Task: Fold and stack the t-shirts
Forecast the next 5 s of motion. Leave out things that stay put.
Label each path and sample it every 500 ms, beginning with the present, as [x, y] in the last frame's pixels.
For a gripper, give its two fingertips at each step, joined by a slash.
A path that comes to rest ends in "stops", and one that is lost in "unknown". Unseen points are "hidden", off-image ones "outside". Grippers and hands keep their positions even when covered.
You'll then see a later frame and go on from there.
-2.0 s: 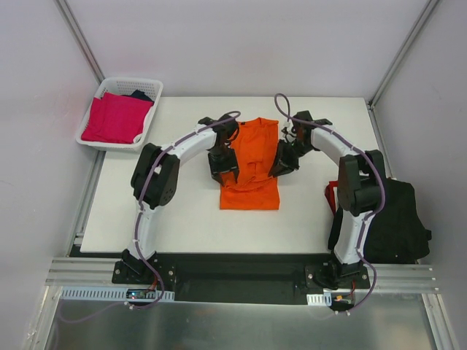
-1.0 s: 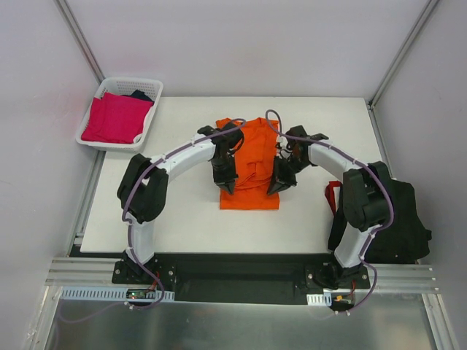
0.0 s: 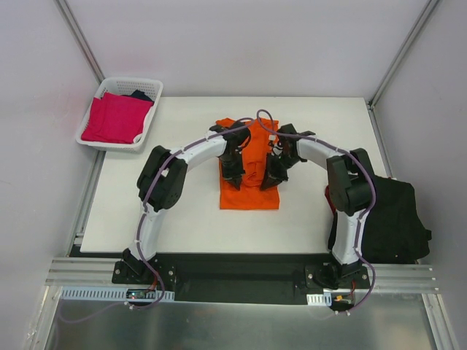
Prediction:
orange t-shirt: [249, 165] [249, 165] [245, 162] [242, 159] [242, 159] [242, 159] [242, 159] [242, 160] [242, 161] [243, 168] [244, 180]
robot's left gripper: [239, 188]/[239, 188] [239, 177]/[240, 177] [227, 167]/[229, 167] [221, 153]/[239, 147] [213, 156]/[237, 150] [204, 133]/[225, 123] [206, 139]/[219, 131] [239, 152]/[240, 152] [235, 174]/[236, 174] [243, 182]/[243, 181] [245, 198]/[245, 198]
robot's right gripper: [261, 189]/[261, 189] [260, 175]/[260, 175] [265, 158]/[267, 159] [272, 148]/[273, 149] [272, 155]/[278, 158] [278, 128]/[283, 134] [278, 141]/[278, 141] [254, 157]/[254, 157] [253, 173]/[253, 173] [255, 187]/[255, 187] [263, 201]/[263, 201]

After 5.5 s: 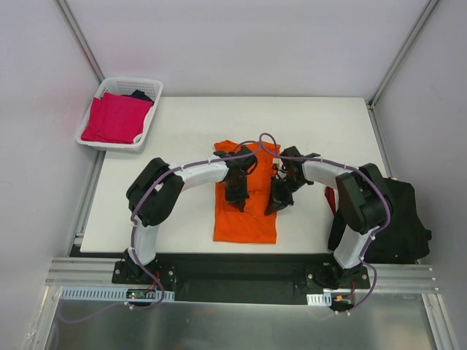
orange t-shirt: [246, 193] [244, 193] [244, 193] [244, 193] [244, 193] [244, 193] [244, 193] [244, 193] [244, 192] [244, 192] [243, 202]
robot's left gripper: [243, 210]/[243, 210] [236, 184]/[261, 181] [209, 157]/[232, 151] [204, 153]/[225, 147] [214, 146]/[234, 138] [221, 145]/[239, 135] [228, 147]/[232, 144] [229, 146]/[230, 145] [228, 141]/[229, 141] [229, 140]/[230, 140] [235, 162]/[235, 161]
robot's right gripper: [266, 214]/[266, 214] [264, 181]/[274, 186] [279, 157]/[286, 162] [286, 150]/[292, 155] [283, 149]/[287, 155] [274, 148]/[277, 154] [273, 151]/[275, 153] [274, 152]/[274, 152] [273, 148]/[273, 148] [272, 153]/[272, 153] [267, 180]/[267, 180]

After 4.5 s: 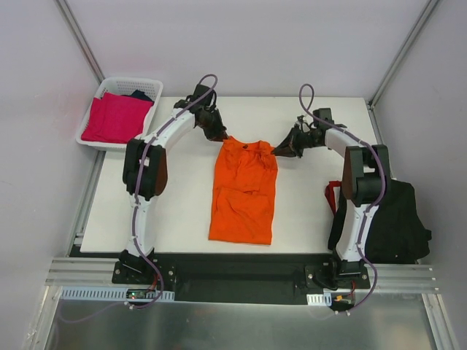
orange t-shirt: [244, 192] [243, 202] [243, 209] [243, 210] [245, 212] [248, 216] [247, 221] stops
robot's left gripper: [229, 140]/[230, 140] [235, 162]/[235, 162] [226, 174]/[226, 174] [227, 171]/[227, 171] [230, 174]/[231, 174] [231, 188]/[232, 188] [228, 211]/[228, 211] [218, 225]/[219, 225] [203, 234]/[228, 227] [208, 227]/[233, 220] [221, 222]/[223, 222]
robot's right gripper: [272, 153]/[272, 153] [267, 180]/[267, 180] [272, 196]/[272, 196] [274, 188]/[274, 188] [280, 189]/[280, 189] [290, 192]/[290, 192] [292, 220]/[292, 220] [286, 237]/[286, 237] [275, 247]/[279, 248] stops

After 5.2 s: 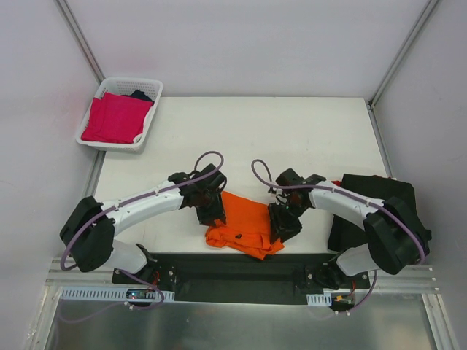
orange t-shirt: [245, 225] [244, 225] [244, 229] [247, 234] [248, 235] [248, 235] [248, 233] [244, 220] [240, 206] [252, 214] [260, 219]
robot's left gripper: [216, 224]/[225, 221] [213, 228]/[223, 224] [217, 228]/[218, 228] [201, 243]/[208, 241] [218, 206]/[225, 203] [227, 210]/[227, 210] [232, 218]/[232, 218] [221, 206]/[221, 205] [217, 194]/[217, 193] [225, 207]/[225, 207] [231, 213]/[233, 212]
robot's right gripper: [271, 243]/[279, 242] [268, 230]/[268, 230] [267, 251]/[269, 251] [280, 272]/[301, 264] [269, 226]/[287, 220] [276, 220]/[276, 220] [261, 225]/[261, 225] [261, 204]/[261, 204] [264, 175]/[264, 175] [269, 187]/[269, 187] [279, 238]/[279, 238]

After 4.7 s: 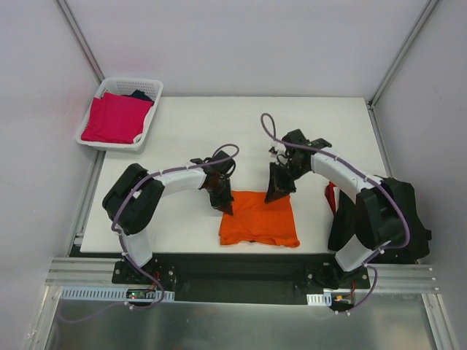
orange t-shirt: [259, 219] [260, 219] [260, 219] [260, 219] [260, 219] [260, 219] [247, 219] [233, 219] [221, 218] [200, 218] [195, 217]
robot's left gripper: [231, 212]/[232, 212] [230, 210]/[233, 209] [233, 216]/[235, 215] [243, 204]/[246, 203] [249, 199]/[251, 198] [260, 215]/[260, 215] [251, 220]/[251, 220] [225, 219]/[226, 219] [214, 219]/[215, 219] [194, 216]/[216, 211] [226, 196]/[238, 194]
robot's right gripper: [266, 202]/[266, 202] [282, 242]/[282, 242] [286, 262]/[286, 262] [274, 220]/[274, 220] [325, 196]/[325, 196] [326, 202]/[326, 202] [325, 204]/[325, 204] [321, 203]/[321, 203] [322, 207]/[322, 207] [322, 207]/[322, 207] [351, 189]/[351, 189]

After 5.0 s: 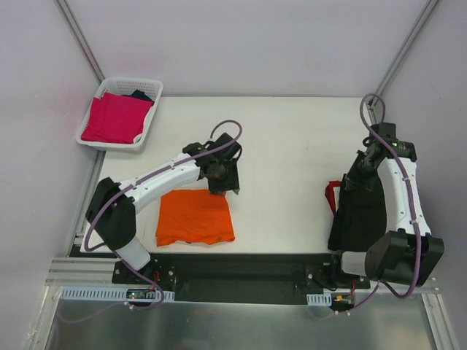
black-topped stack of folded shirts: [377, 219] [377, 219] [377, 219] [377, 219] [377, 219] [372, 218] [354, 206] [329, 188] [317, 172] [312, 169] [308, 168]
robot's left gripper: [224, 194]/[237, 192] [235, 204]/[246, 204] [231, 195]/[243, 196] [218, 191]/[229, 191] [217, 190]/[229, 190] [217, 188]/[229, 188] [213, 190]/[226, 190] [213, 191]/[225, 191] [212, 190]/[224, 190] [211, 189]/[225, 189] [194, 178]/[211, 174]
robot's right gripper: [347, 188]/[347, 188] [383, 198]/[383, 198] [399, 202]/[399, 202] [380, 220]/[380, 220] [378, 222]/[378, 222] [376, 220]/[376, 220] [355, 208]/[355, 208] [332, 188]/[332, 188] [320, 174]/[320, 174] [312, 170]/[332, 177] [283, 170]/[304, 175]

